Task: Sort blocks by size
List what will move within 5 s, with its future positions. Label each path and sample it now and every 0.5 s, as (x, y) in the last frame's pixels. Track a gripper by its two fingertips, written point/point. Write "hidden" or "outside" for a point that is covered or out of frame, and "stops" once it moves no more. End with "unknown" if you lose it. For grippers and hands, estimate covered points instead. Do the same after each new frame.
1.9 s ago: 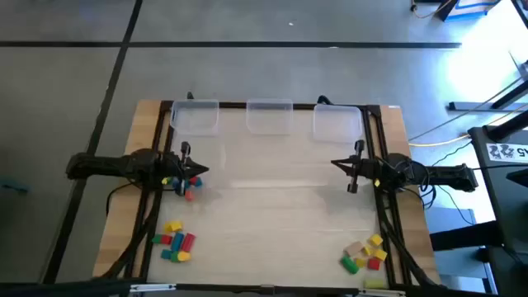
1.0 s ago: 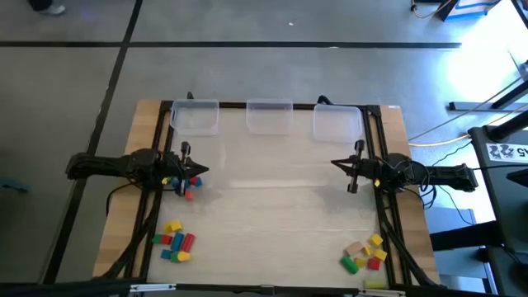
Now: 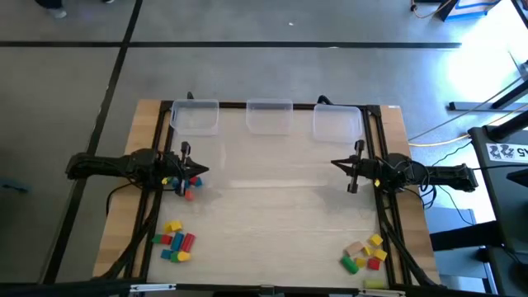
robot's left gripper: (209, 170)/(209, 170) (209, 170)/(209, 170) (209, 170)/(209, 170) (207, 165)/(207, 165) (207, 157)/(207, 157) (212, 166)/(212, 167) (207, 174)/(207, 174) (205, 172)/(207, 179) (186, 182)/(190, 190) (185, 188)/(189, 196) (183, 188)/(188, 196)
robot's right gripper: (330, 162)/(331, 162) (330, 162)/(331, 162) (330, 162)/(331, 162) (330, 162)/(331, 162) (333, 153)/(333, 153) stops

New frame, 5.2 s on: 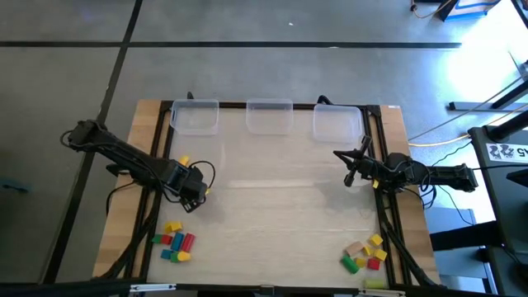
robot's left gripper: (184, 189)/(190, 197) (183, 190)/(186, 195) (185, 187)/(188, 193) (198, 164)/(202, 169) (197, 129)/(202, 134) (194, 107)/(200, 111) (195, 105)/(201, 109) (199, 113)/(204, 117) (202, 121)/(208, 126) (202, 115)/(209, 121) (195, 119)/(202, 126)

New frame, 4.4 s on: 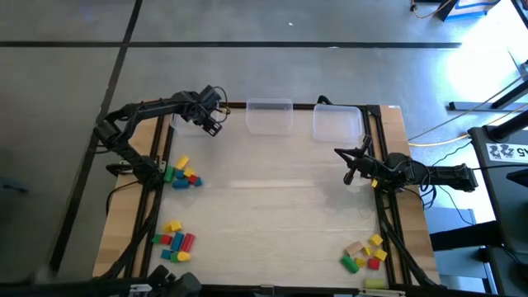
robot's left gripper: (202, 119)/(209, 125) (196, 115)/(204, 121) (193, 143)/(199, 151) (189, 167)/(194, 176) (181, 176)/(185, 185) (182, 179)/(184, 188) (185, 181)/(187, 190) (185, 183)/(186, 189) (193, 177)/(195, 183) (201, 144)/(204, 150) (207, 116)/(211, 121)

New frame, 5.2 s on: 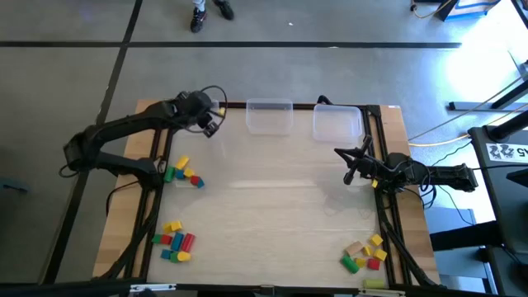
robot's left gripper: (203, 108)/(207, 113) (195, 103)/(200, 107) (195, 104)/(202, 108) (193, 123)/(201, 129) (185, 142)/(194, 148) (178, 152)/(187, 158) (180, 160)/(189, 165) (181, 163)/(188, 167) (185, 160)/(190, 163) (193, 139)/(198, 143) (196, 117)/(202, 121)

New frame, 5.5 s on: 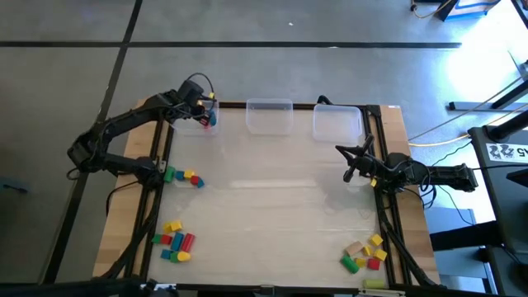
yellow arch block: (199, 105) (200, 122) (200, 122) hidden (200, 122) stops
green rectangular block: (169, 174) (169, 174) (169, 174) (169, 174) (169, 174) (169, 174) (169, 175) (170, 176) (172, 176) (173, 177) (180, 177)
robot's left gripper: (193, 107)/(199, 110) (191, 107)/(200, 112) (188, 127)/(196, 133) (183, 147)/(191, 153) (182, 160)/(185, 165) (171, 165)/(172, 166) (168, 172)/(168, 172) (166, 171)/(166, 171) (166, 172)/(166, 172) (166, 176)/(166, 176) (179, 175)/(179, 175)

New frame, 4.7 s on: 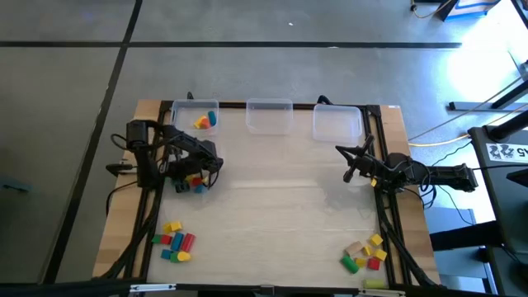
green rectangular block: (175, 177) (183, 178) (188, 178) (188, 178) (188, 178) hidden hidden hidden hidden hidden hidden
small yellow cube: (191, 177) (199, 177) (204, 177) stops
small red cube: (196, 181) (206, 181) (211, 181) stops
robot's left gripper: (168, 176)/(168, 176) (180, 174)/(180, 174) (187, 174)/(188, 174) (181, 174)/(186, 179) (184, 175)/(190, 180) (184, 177)/(189, 181) (188, 170)/(193, 175) (198, 140)/(203, 145) (198, 118)/(203, 123) (189, 111)/(195, 115) (189, 112)/(197, 117)

